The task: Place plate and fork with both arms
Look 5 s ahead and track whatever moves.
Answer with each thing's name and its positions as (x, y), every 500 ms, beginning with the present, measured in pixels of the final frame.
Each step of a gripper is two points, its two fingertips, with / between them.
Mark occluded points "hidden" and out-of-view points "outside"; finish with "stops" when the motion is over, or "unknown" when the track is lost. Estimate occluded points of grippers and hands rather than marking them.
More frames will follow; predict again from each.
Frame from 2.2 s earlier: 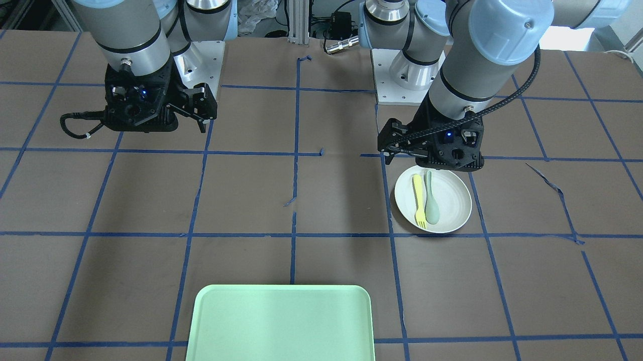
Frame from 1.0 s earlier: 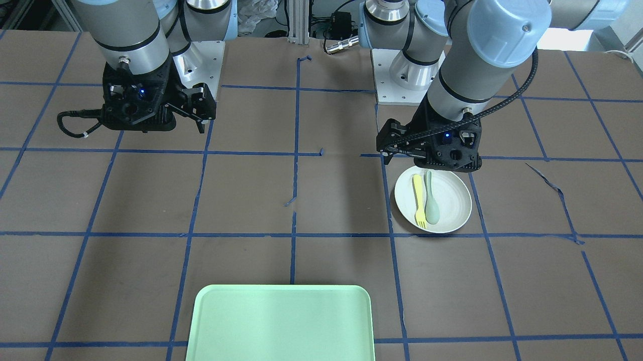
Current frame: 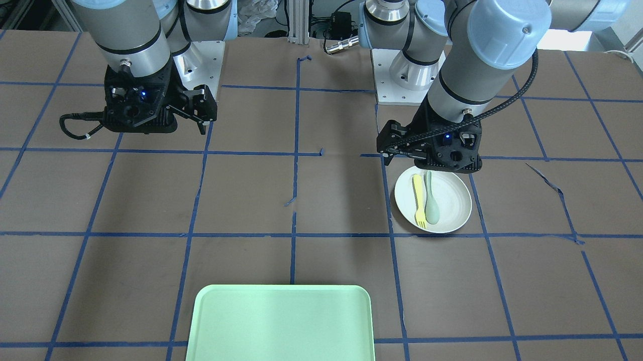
robot's left gripper: (433, 167)/(388, 163) (434, 174)/(389, 170) (432, 178)/(386, 174) (431, 178)/(386, 174) (431, 176)/(386, 173) (441, 171)/(396, 168) (455, 169)/(410, 169) (498, 176)/(455, 177) (528, 181)/(491, 186) (508, 183)/(476, 188) (493, 189)/(463, 191)
robot's right gripper: (202, 131)/(151, 131) (203, 130)/(152, 130) (201, 134)/(150, 133) (204, 133)/(153, 132) (203, 133)/(152, 132) (205, 137)/(155, 136) (211, 138)/(162, 139) (215, 143)/(167, 144) (218, 145)/(172, 146) (220, 147)/(174, 148) (220, 148)/(175, 149)

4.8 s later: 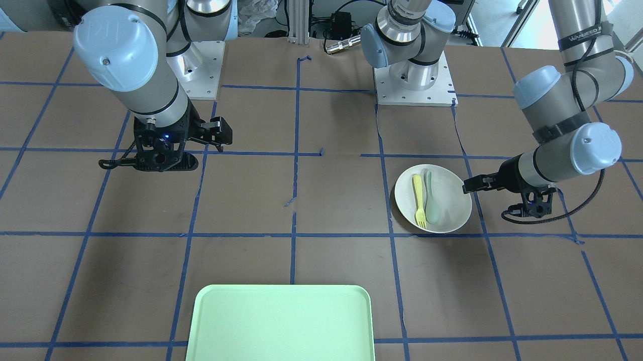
white round plate: (433, 199) (433, 199) (433, 199) (434, 199) (435, 200) (435, 214) (418, 238) (381, 274) (343, 310) (316, 326) (293, 333)
yellow plastic fork: (419, 201) (419, 201) (419, 201) (420, 201) (422, 203) (420, 217) (401, 241) (364, 279) (326, 316) (299, 331) (277, 337)
pale green spoon: (431, 199) (431, 199) (431, 199) (432, 199) (434, 200) (433, 213) (415, 237) (378, 273) (340, 310) (313, 326) (291, 333)
robot's left gripper: (496, 186)/(465, 190) (488, 193)/(459, 196) (478, 193)/(453, 194) (467, 195)/(461, 195) (474, 201)/(471, 201) (480, 206)/(479, 206) (458, 227)/(456, 227) (413, 263)/(412, 263) (385, 300)/(384, 300) (360, 329)/(358, 329) (337, 328)/(335, 328)

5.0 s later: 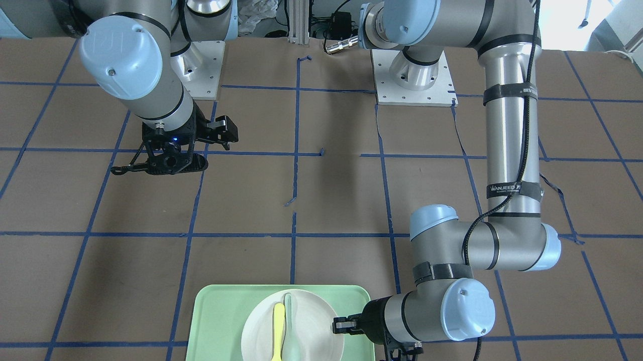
robot's left gripper: (338, 328)/(336, 328) (332, 329)/(330, 329) (339, 330)/(324, 331) (386, 326)/(349, 329) (481, 280)/(441, 280) (535, 241)/(491, 241) (524, 236)/(482, 237) (517, 236)/(477, 236) (513, 238)/(473, 239) stops
robot's right gripper: (226, 146)/(182, 151) (227, 147)/(183, 151) (229, 147)/(185, 151) (227, 161)/(183, 165) (233, 208)/(189, 209) (246, 245)/(202, 247) (266, 294)/(230, 294) (275, 323)/(247, 323) (278, 331)/(257, 331) (282, 331)/(265, 331) (285, 330)/(268, 330)

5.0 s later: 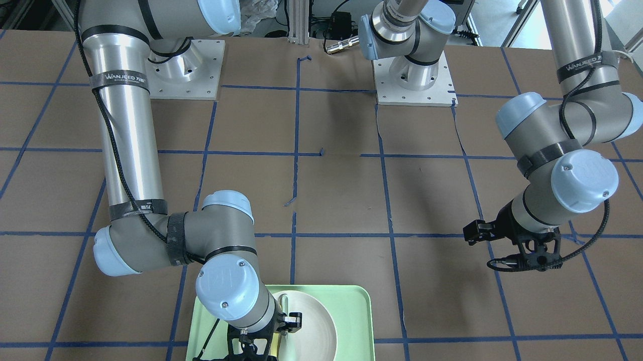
robot's right gripper: (285, 330)/(268, 330) (284, 330)/(266, 330) (282, 329)/(264, 330) (281, 329)/(263, 329) (277, 327)/(268, 327) (279, 327)/(270, 326) (263, 316)/(263, 316) (257, 311)/(256, 311) (265, 312)/(248, 312) (279, 327)/(244, 326) (280, 335)/(257, 334)

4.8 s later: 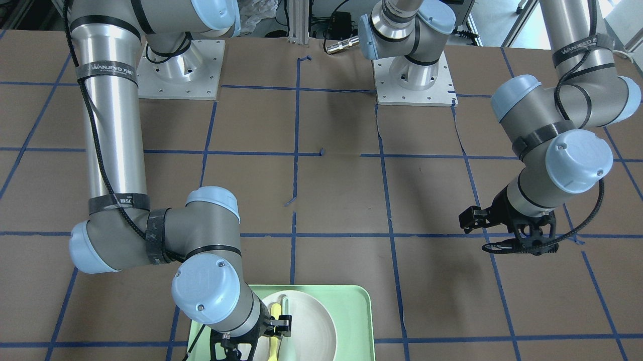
yellow plastic fork: (274, 337) (274, 337) (274, 337) (266, 334) (255, 330) (245, 327) (238, 327) (231, 329) (225, 331) (228, 331) (231, 331)
robot's right gripper: (282, 334)/(250, 333) (279, 334)/(264, 333) (281, 333)/(265, 332) (277, 332)/(270, 332) (276, 332)/(271, 332) (258, 322)/(253, 322) (222, 314)/(218, 315) (228, 320)/(224, 321) (231, 324)/(226, 325) (236, 323)/(213, 328) (216, 300)/(172, 307)

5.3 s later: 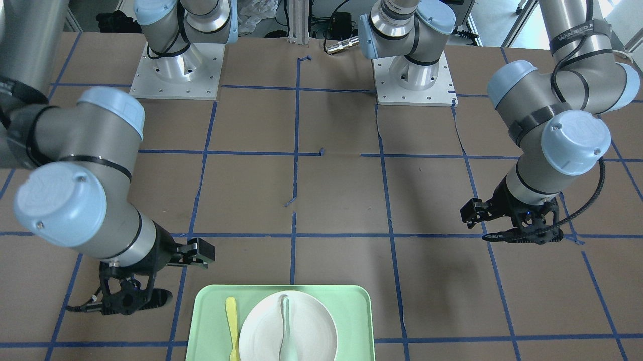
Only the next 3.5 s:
robot's left gripper: (511, 222)/(470, 224) (503, 197)/(460, 203) (484, 176)/(440, 183) (498, 180)/(450, 183) (457, 177)/(410, 176) (433, 166)/(387, 162) (447, 160)/(400, 159) (448, 162)/(401, 161)
robot's right gripper: (206, 266)/(158, 274) (176, 197)/(123, 202) (172, 167)/(117, 170) (178, 158)/(124, 162) (180, 150)/(126, 153) (181, 147)/(127, 150) stops

